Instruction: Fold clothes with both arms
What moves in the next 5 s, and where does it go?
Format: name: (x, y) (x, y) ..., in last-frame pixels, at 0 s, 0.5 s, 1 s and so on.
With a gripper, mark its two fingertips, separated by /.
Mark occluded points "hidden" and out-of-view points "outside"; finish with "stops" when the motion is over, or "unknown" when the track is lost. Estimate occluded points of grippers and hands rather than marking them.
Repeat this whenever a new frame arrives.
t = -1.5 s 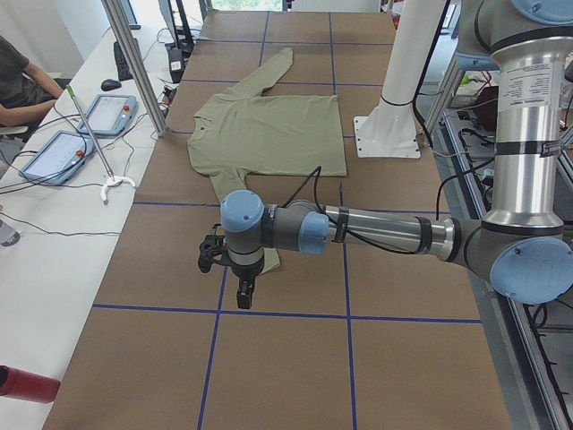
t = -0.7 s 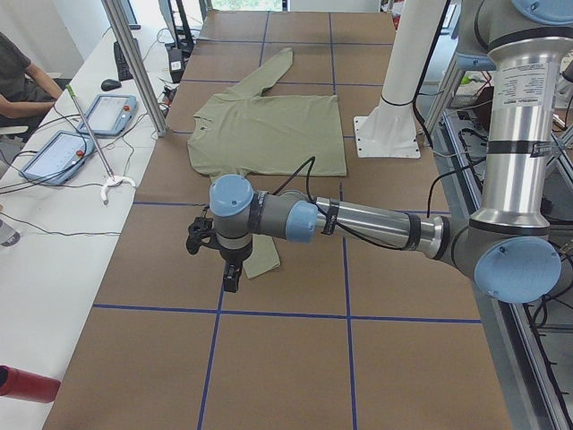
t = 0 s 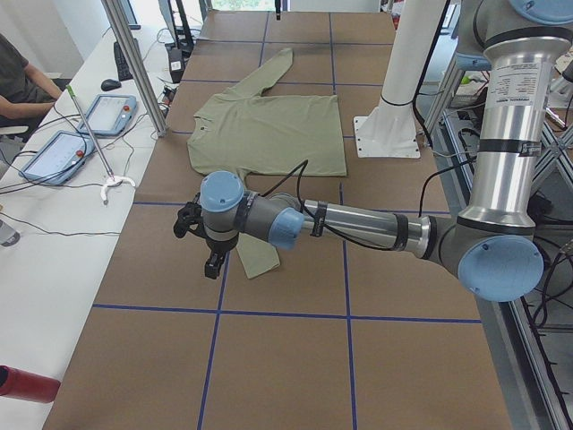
robot's right gripper: (280, 22)/(280, 17) (282, 35)/(280, 29) (284, 47)/(283, 40) (289, 51)/(288, 45) (288, 53)/(288, 46) (288, 54)/(288, 48) stops

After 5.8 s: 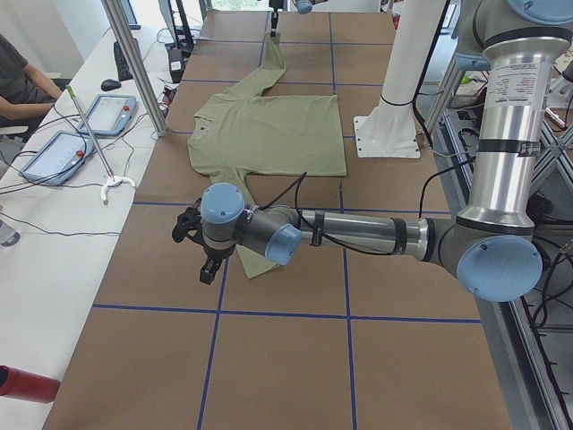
robot's left gripper: (211, 277)/(226, 250) (209, 277)/(224, 249) (210, 278)/(225, 250) (211, 282)/(225, 254) (211, 285)/(226, 257) (211, 285)/(225, 257) (211, 285)/(225, 257) (209, 287)/(223, 259) (201, 281)/(212, 253) (225, 270)/(229, 243) (251, 270)/(251, 245)
robot's right gripper: (274, 39)/(274, 39) (247, 57)/(247, 57) (229, 68)/(229, 68) (235, 86)/(235, 86) (240, 110)/(240, 110) (235, 135)/(235, 135) (246, 154)/(245, 152) (255, 164)/(251, 152) (249, 148)/(247, 135) (245, 109)/(248, 97) (252, 73)/(254, 62)

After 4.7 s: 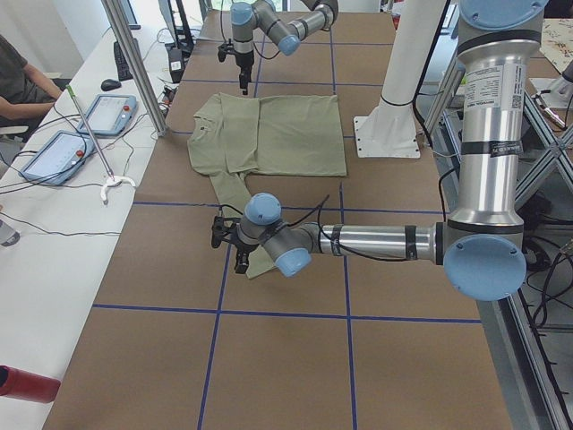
olive green long-sleeved shirt: (261, 145) (261, 145) (261, 145) (261, 145) (261, 145) (261, 145) (262, 143) (263, 140) (264, 137) stops
robot's left gripper: (236, 268)/(239, 242) (256, 272)/(255, 249) (260, 279)/(258, 257) (261, 280)/(259, 261) (260, 277)/(258, 265) (258, 270)/(258, 268) (260, 248)/(260, 247) (250, 196)/(250, 195) (228, 147)/(228, 146) (217, 80)/(217, 79) (230, 58)/(230, 57)
robot's right gripper: (246, 96)/(249, 85) (254, 63)/(255, 52) (257, 54)/(257, 44) (257, 52)/(257, 43) (257, 52)/(257, 42) (257, 52)/(257, 43) (257, 51)/(258, 42) (266, 48)/(267, 38) (277, 41)/(277, 32) (281, 38)/(281, 28) (281, 35)/(281, 25)

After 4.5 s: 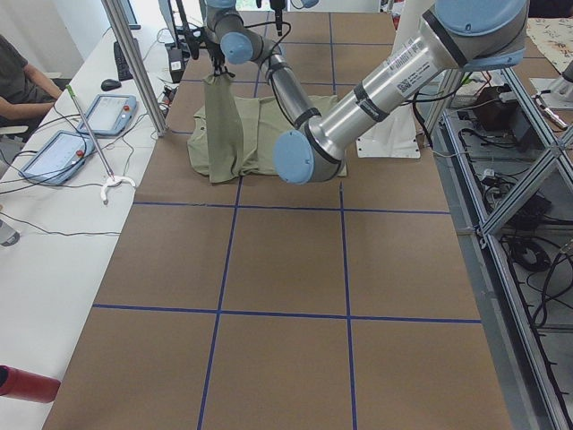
robot's left gripper: (217, 76)/(217, 75) (231, 60)/(230, 59) (235, 81)/(235, 80) (256, 80)/(256, 78) (263, 87)/(258, 77) (261, 102)/(256, 84) (268, 125)/(267, 106) (280, 135)/(279, 115) stops
robot's right gripper: (281, 38)/(281, 28) (281, 35)/(281, 25) (280, 35)/(281, 25) (280, 35)/(280, 26) (280, 35)/(281, 26) (278, 38)/(279, 31) (288, 58)/(290, 51) (311, 83)/(314, 76) (328, 99)/(329, 91) (331, 104)/(333, 95) (332, 104)/(334, 95)

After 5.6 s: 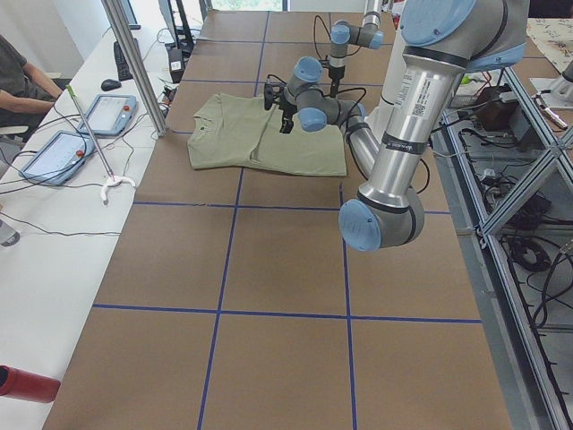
robot's left gripper: (282, 132)/(281, 111) (282, 130)/(281, 109) (282, 130)/(282, 109) (282, 130)/(281, 109) (283, 133)/(282, 112) (308, 157)/(303, 138) (334, 174)/(327, 157) (340, 178)/(333, 164) (343, 181)/(336, 168) stops
robot's right gripper: (333, 105)/(335, 96) (333, 105)/(335, 97) (333, 105)/(335, 99) (334, 103)/(335, 100) (334, 100)/(334, 99) (331, 97)/(331, 96) (329, 96)/(329, 96) (327, 95)/(327, 95) stops

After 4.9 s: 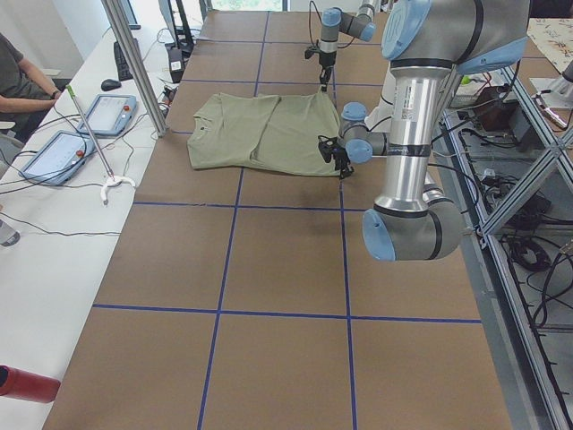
olive green long-sleeved shirt: (268, 133) (268, 133) (268, 133) (267, 133) (267, 132) (272, 130) (289, 128) (296, 127) (289, 130) (283, 133) (278, 134)
robot's left gripper: (341, 179)/(337, 171) (341, 178)/(337, 170) (342, 177)/(338, 169) (341, 175)/(339, 171) (341, 168)/(340, 168) (345, 159)/(345, 158) (363, 144)/(362, 143) (383, 133)/(383, 132) (368, 132)/(368, 132) (334, 131)/(334, 131) (303, 127)/(303, 126)
robot's right gripper: (325, 93)/(325, 92) (324, 92)/(324, 91) (323, 91)/(324, 91) (323, 91)/(323, 91) (323, 91)/(323, 91) (328, 85)/(328, 85) (342, 76)/(343, 76) (352, 65)/(352, 65) (334, 66)/(334, 66) (311, 64)/(311, 63) (294, 64)/(294, 64)

